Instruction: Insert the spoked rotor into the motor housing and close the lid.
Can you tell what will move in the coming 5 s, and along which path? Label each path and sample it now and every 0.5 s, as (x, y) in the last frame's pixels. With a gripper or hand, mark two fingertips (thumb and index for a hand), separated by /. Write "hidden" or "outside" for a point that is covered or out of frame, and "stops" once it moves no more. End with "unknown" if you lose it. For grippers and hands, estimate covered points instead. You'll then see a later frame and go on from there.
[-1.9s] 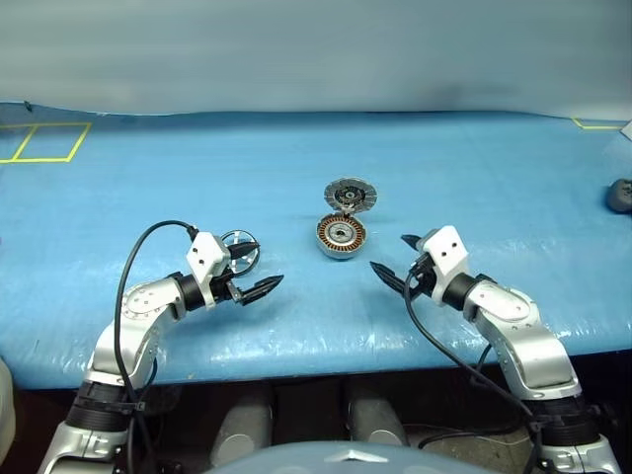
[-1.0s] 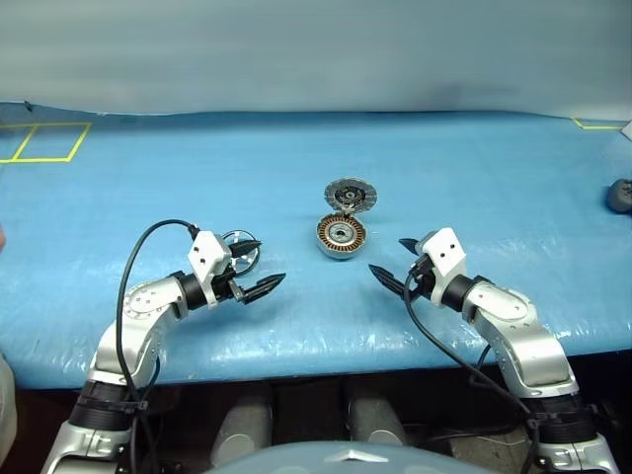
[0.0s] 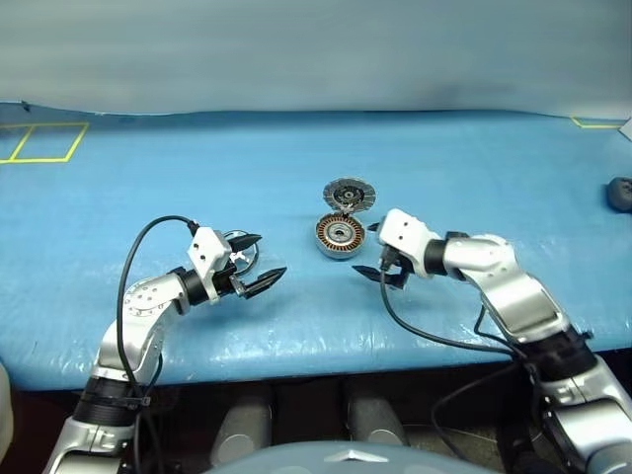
motor housing with lid: (345, 219) (345, 219) (345, 219) (328, 233) (306, 241) (296, 241) (290, 235) stops
left gripper: (263, 236)/(287, 268) (263, 244)/(288, 275) (261, 248)/(286, 277) (256, 250)/(282, 280) (252, 251)/(277, 280) (252, 251)/(277, 280) (256, 251)/(282, 280) (265, 251)/(287, 284) stops
right gripper: (367, 228)/(352, 267) (350, 227)/(337, 273) (348, 223)/(337, 272) (328, 225)/(318, 272) (305, 229)/(293, 274) (296, 228)/(284, 273) (294, 224)/(283, 268) (359, 239)/(334, 266) (391, 256)/(360, 276) (400, 268)/(368, 286) (405, 275)/(376, 290)
human hand: outside outside outside outside outside outside outside outside outside (7, 247)/(4, 263) (16, 257)/(10, 271)

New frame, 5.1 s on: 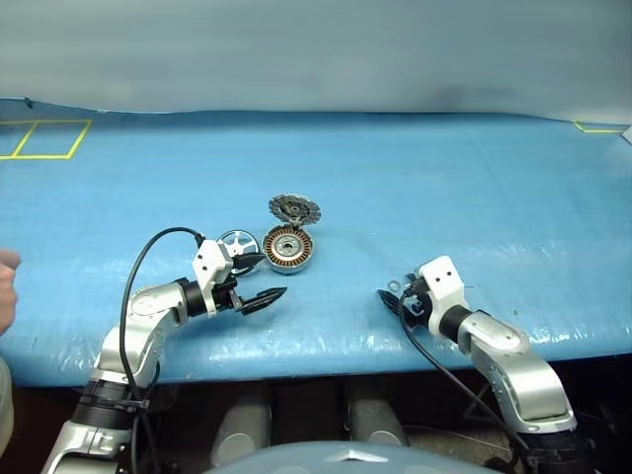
small metal ring: (394, 286) (394, 286) (392, 286) (364, 276) (305, 255) (288, 238) (282, 247) stops
left gripper: (267, 256)/(287, 287) (268, 256)/(288, 288) (268, 256)/(288, 288) (265, 258)/(286, 290) (254, 249)/(276, 280) (247, 244)/(272, 275) stops
right gripper: (406, 276)/(377, 290) (401, 280)/(382, 290) (393, 283)/(385, 289) (366, 273)/(358, 279) (309, 250)/(300, 260) (289, 233)/(285, 240) (284, 242)/(279, 249) (283, 242)/(278, 249) (284, 238)/(274, 251) (284, 234)/(268, 253) (282, 238)/(275, 248)

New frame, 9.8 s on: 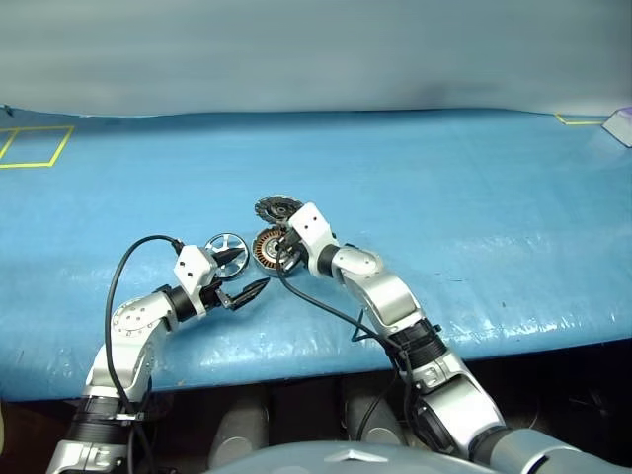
motor housing with lid: (278, 237) (278, 237) (275, 238) (277, 241) (278, 244) (279, 246) stops
small metal ring: (278, 247) (276, 247) hidden hidden hidden hidden hidden (274, 260) stops
right gripper: (278, 243)/(276, 247) (278, 244)/(275, 248) (275, 247)/(273, 251) (275, 251)/(273, 255) (275, 255)/(273, 260) (275, 259)/(274, 264) (271, 259)/(269, 264) (273, 253)/(271, 258) stops

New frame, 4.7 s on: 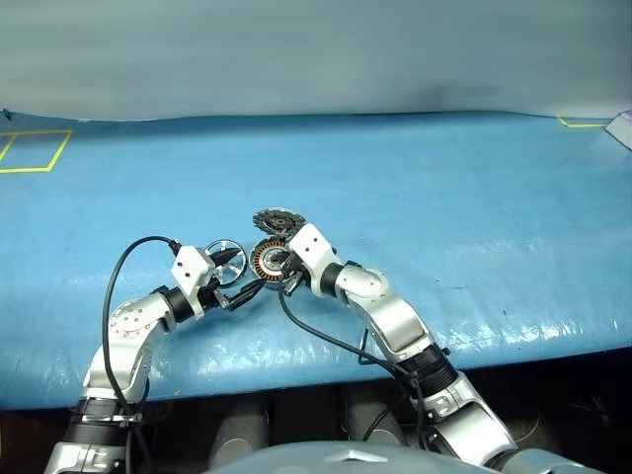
silver spoked rotor: (224, 263) (224, 263) (224, 263) (223, 263) (222, 262) (225, 261) (226, 261) (223, 260) (233, 253) (249, 263) (261, 254)
left gripper: (240, 249)/(267, 278) (236, 249)/(263, 278) (233, 249)/(259, 277) (220, 248)/(244, 269) (212, 251)/(235, 269) (217, 253)/(232, 265) (217, 254)/(231, 263) (214, 254)/(227, 262) (224, 247)/(234, 256) (239, 256)/(248, 266) (250, 245)/(259, 257)
right gripper: (274, 256)/(272, 260) (274, 254)/(272, 258) (275, 252)/(273, 256) (281, 255)/(279, 259) (282, 256)/(280, 260) (282, 255)/(280, 259) (284, 254)/(282, 258) (287, 250)/(285, 254) (307, 263)/(306, 266) (298, 273)/(296, 276) (299, 281)/(297, 284)

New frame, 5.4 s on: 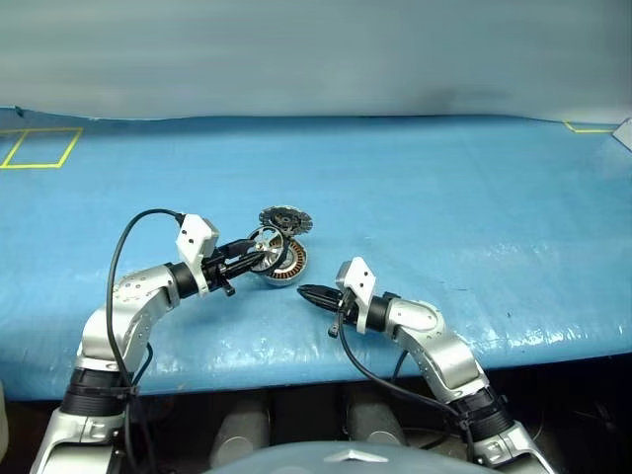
silver spoked rotor: (267, 250) (271, 253) (275, 247) (279, 251) stops
left gripper: (256, 242)/(266, 254) (260, 245)/(270, 257) (265, 239)/(275, 251) (268, 237)/(280, 250) (269, 232)/(282, 246) (264, 229)/(278, 241) (262, 236)/(276, 249) (256, 246)/(269, 262) (250, 253)/(263, 270) stops
right gripper: (298, 287)/(297, 290) (298, 293)/(297, 296) (299, 292)/(298, 295) (300, 292)/(299, 295) (301, 292)/(300, 295) (301, 291)/(300, 294) (302, 286)/(301, 289) (306, 262)/(304, 265) (291, 246)/(289, 250) (276, 242)/(274, 246) (270, 243)/(268, 247)

